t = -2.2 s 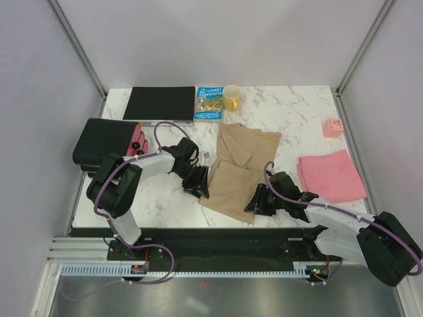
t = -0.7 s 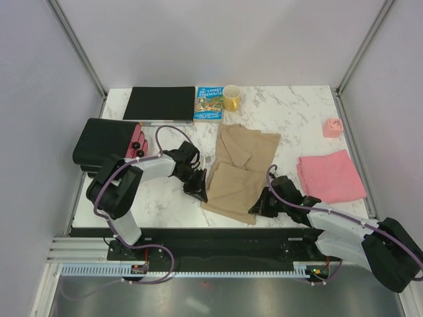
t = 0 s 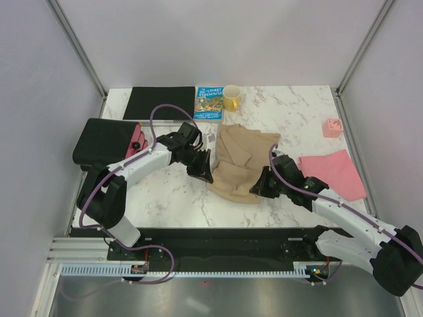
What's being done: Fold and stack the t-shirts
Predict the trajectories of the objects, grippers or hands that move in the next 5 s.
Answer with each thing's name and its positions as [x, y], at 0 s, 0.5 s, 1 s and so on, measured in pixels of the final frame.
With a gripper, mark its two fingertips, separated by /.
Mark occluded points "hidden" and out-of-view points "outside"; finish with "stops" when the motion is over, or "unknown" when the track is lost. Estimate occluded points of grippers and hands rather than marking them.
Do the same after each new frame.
tan t-shirt: [242, 162] [243, 149] [245, 147] [245, 147] [245, 147] [246, 145] [246, 143] [247, 143] [247, 144] [248, 146] [249, 149]
robot's left gripper: [212, 181]/[212, 181] [218, 153]/[218, 153] [229, 130]/[229, 130] [229, 138]/[229, 138] [227, 131]/[231, 131] [229, 125]/[234, 125] [220, 130]/[226, 130] [229, 133]/[230, 133] [241, 153]/[241, 153] [240, 162]/[240, 162] [240, 164]/[240, 164]
robot's right gripper: [251, 191]/[251, 191] [260, 157]/[260, 157] [266, 144]/[266, 144] [265, 148]/[265, 148] [265, 141]/[270, 144] [268, 131]/[273, 136] [267, 114]/[273, 119] [256, 125]/[262, 128] [248, 145]/[253, 147] [248, 145]/[253, 146] [246, 128]/[251, 129]

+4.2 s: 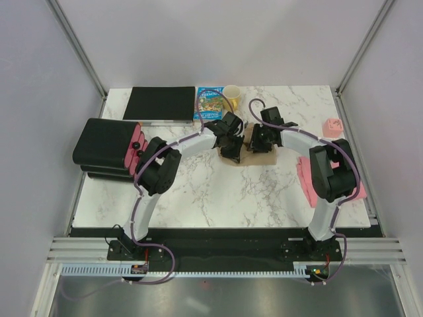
tan t-shirt: [247, 145] [248, 148] [249, 151] [246, 162] [236, 181] [234, 180] stops
robot's left gripper: [239, 161]/[239, 161] [240, 163]/[240, 163] [239, 167]/[239, 167] [236, 182]/[236, 182] [214, 183]/[222, 186] [204, 164]/[215, 165] [195, 179]/[207, 179] stops
robot's right gripper: [249, 150]/[253, 151] [247, 135]/[251, 136] [248, 123]/[253, 124] [256, 126]/[261, 126] [259, 118]/[267, 119] [258, 173]/[269, 174] [259, 196]/[270, 198] [255, 192]/[266, 194] [258, 189]/[270, 190] [254, 191]/[266, 193] [251, 181]/[262, 183]

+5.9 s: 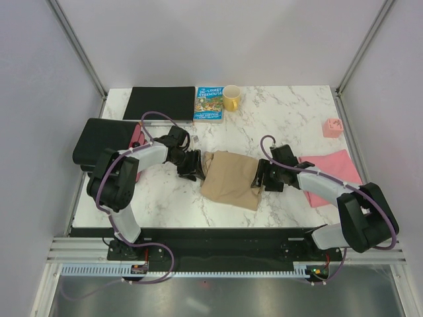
tan t-shirt: [232, 180] [229, 178] [228, 178] [229, 179] [236, 175] [246, 169] [256, 164] [271, 160] [288, 161] [307, 165] [314, 170]
robot's left gripper: [197, 180]/[204, 178] [199, 181]/[206, 180] [202, 182]/[209, 182] [203, 183]/[210, 182] [194, 178]/[203, 177] [188, 174]/[197, 173] [188, 174]/[196, 173] [188, 174]/[196, 174] [190, 177]/[197, 176] [194, 180]/[200, 179] [199, 183]/[205, 182]
robot's right gripper: [252, 186]/[264, 189] [243, 180]/[254, 184] [240, 180]/[248, 184] [241, 183]/[241, 183] [253, 184]/[253, 184] [256, 165]/[256, 165] [269, 157]/[269, 157] [282, 154]/[282, 154] [298, 152]/[298, 152] [318, 155]/[318, 155] [336, 163]/[336, 163]

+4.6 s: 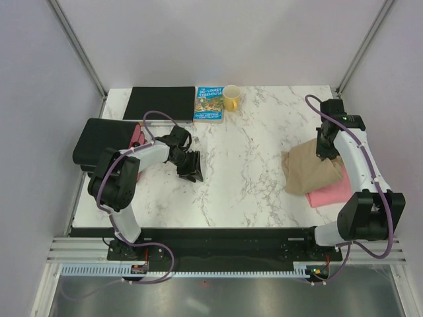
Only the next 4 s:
tan t-shirt: [311, 167] [315, 170] [319, 173] stops
robot's left gripper: [196, 181]/[202, 180] [200, 183]/[206, 182] [201, 183]/[206, 183] [201, 183]/[206, 183] [204, 182]/[209, 182] [217, 176]/[222, 176] [210, 170]/[216, 170] [195, 159]/[201, 158] [193, 158]/[200, 156]
robot's right gripper: [325, 160]/[325, 160] [339, 164]/[339, 164] [337, 167]/[338, 168] [345, 173]/[356, 176] [348, 149]/[352, 152] [322, 165]/[328, 168] [309, 133]/[314, 135] [266, 136]/[271, 138] [259, 148]/[264, 150]

